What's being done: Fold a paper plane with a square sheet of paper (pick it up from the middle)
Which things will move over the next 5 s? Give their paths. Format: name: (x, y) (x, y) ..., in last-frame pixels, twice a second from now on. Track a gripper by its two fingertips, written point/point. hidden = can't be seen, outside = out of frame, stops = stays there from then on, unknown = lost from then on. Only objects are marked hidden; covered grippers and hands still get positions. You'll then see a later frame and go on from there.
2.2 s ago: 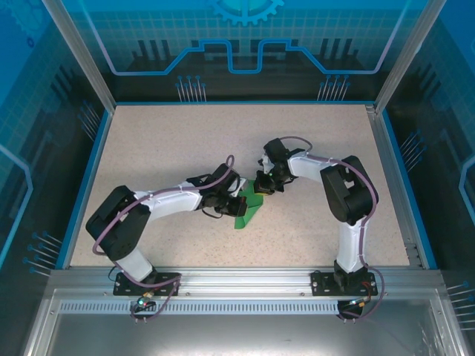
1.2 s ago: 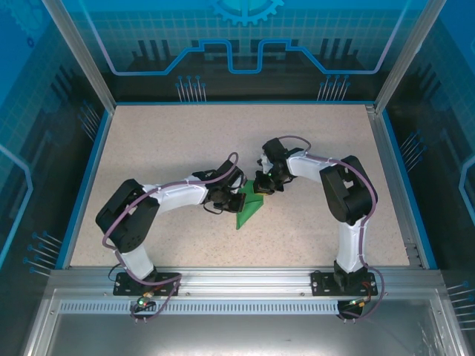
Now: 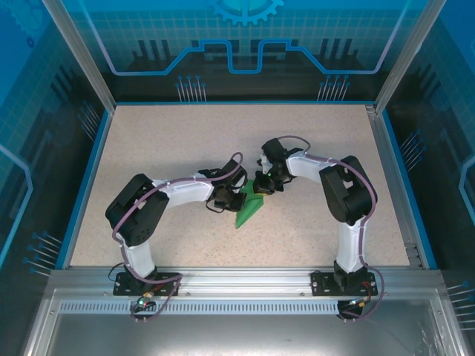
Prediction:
green folded paper: (249, 200) (249, 200) (251, 198) (255, 195) stops
robot's left gripper: (238, 207)/(238, 207) (238, 207)/(238, 208) (240, 207)/(240, 207) (245, 205)/(245, 205) stops
robot's right gripper: (256, 194)/(257, 194) (256, 194)/(257, 194) (260, 188)/(265, 189) (271, 196)/(271, 197) (252, 216)/(252, 217) (251, 218)/(251, 218) (262, 179)/(262, 179) (262, 184)/(262, 184) stops

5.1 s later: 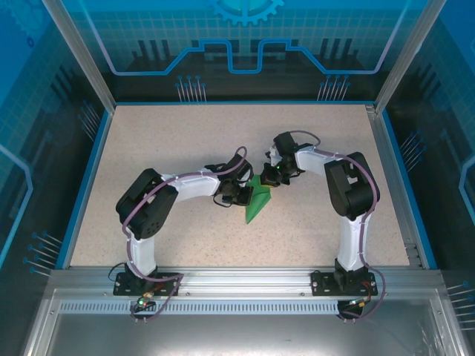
robot's right gripper: (262, 185)/(262, 185) (262, 185)/(263, 185) (268, 191)/(268, 191) (256, 209)/(256, 209) (249, 217)/(249, 217) (265, 182)/(265, 182) (262, 183)/(262, 183) (262, 183)/(262, 183) (262, 183)/(262, 183) (263, 182)/(263, 183) (265, 199)/(265, 199)

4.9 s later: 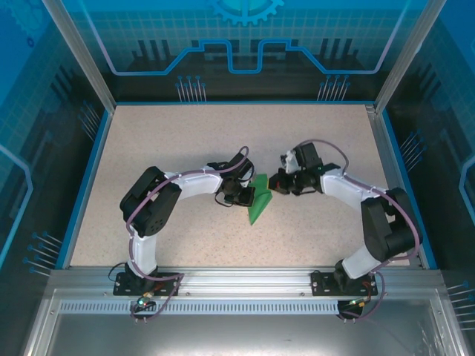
robot's right gripper: (268, 187)/(268, 187) (252, 216)/(252, 216) (252, 220)/(252, 220) (252, 221)/(252, 221) (263, 198)/(263, 198) (261, 185)/(261, 185) (261, 185)/(261, 185) (261, 185)/(261, 185) (271, 180)/(271, 180) (254, 215)/(254, 215) (251, 220)/(251, 220)

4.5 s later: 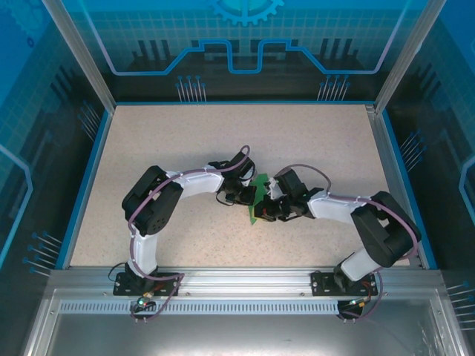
robot's right gripper: (253, 215)/(253, 215) (251, 220)/(251, 220) (253, 218)/(253, 218) (257, 210)/(257, 210) (258, 211)/(258, 211) (264, 196)/(264, 196) (264, 202)/(264, 202) (268, 190)/(268, 191) (268, 195)/(268, 195) (264, 193)/(264, 193) (265, 199)/(265, 199)

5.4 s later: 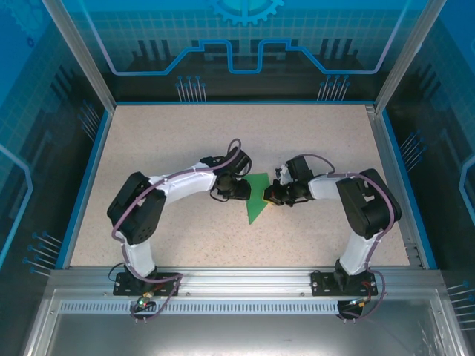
robot's left gripper: (237, 196)/(245, 196) (253, 197)/(256, 196) (248, 202)/(249, 202) (248, 202)/(249, 202) (248, 201)/(248, 201) (246, 201)/(248, 200) (241, 199)/(244, 199) (253, 207)/(254, 207) (252, 212)/(253, 211) (248, 214)/(250, 214) (240, 221)/(242, 220)
robot's right gripper: (264, 199)/(264, 199) (263, 199)/(263, 199) (263, 200)/(264, 201) (258, 207)/(258, 207) (262, 203)/(262, 203) (259, 195)/(259, 195) (256, 200)/(256, 200) stops

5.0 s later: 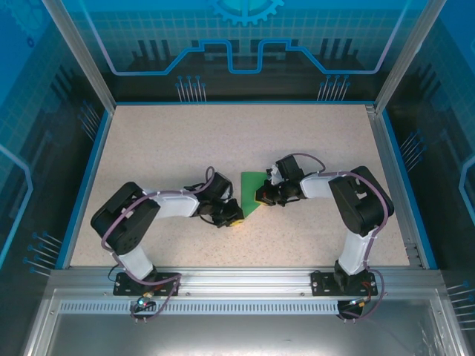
robot's left gripper: (240, 221)/(242, 220) (245, 211)/(247, 210) (248, 212)/(250, 211) (248, 212)/(249, 211) (248, 211)/(248, 211) (245, 213)/(246, 212) (239, 209)/(244, 207) (240, 200)/(244, 199) (235, 202)/(239, 201) stops
robot's right gripper: (256, 200)/(256, 200) (256, 200)/(256, 200) (256, 200)/(256, 200) (253, 200)/(253, 200) (259, 202)/(259, 202) (271, 194)/(271, 194) (266, 194)/(270, 197) (261, 200)/(268, 203) (260, 200)/(266, 204) (257, 197)/(263, 201) (250, 186)/(256, 189)

